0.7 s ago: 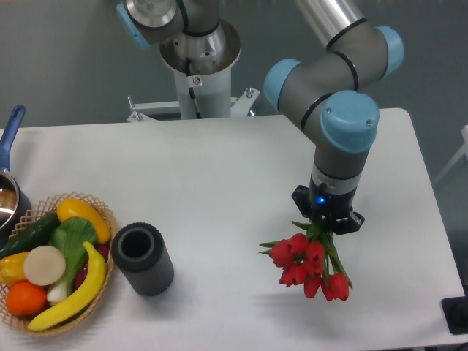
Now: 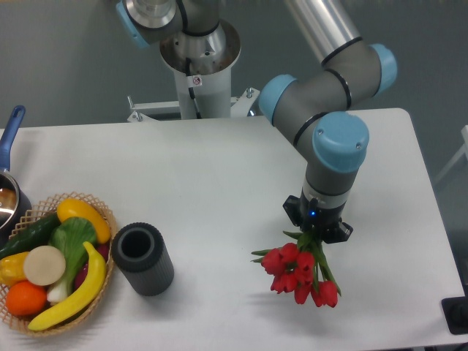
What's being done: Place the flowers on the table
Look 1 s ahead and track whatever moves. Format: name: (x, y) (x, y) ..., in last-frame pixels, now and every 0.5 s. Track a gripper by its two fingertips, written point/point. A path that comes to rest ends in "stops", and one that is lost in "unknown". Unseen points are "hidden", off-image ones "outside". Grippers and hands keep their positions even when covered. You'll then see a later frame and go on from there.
red tulip bouquet: (303, 265) (293, 271) (283, 277)
robot gripper: (309, 237)/(317, 240) (299, 244)/(311, 250) (289, 251)/(306, 259)

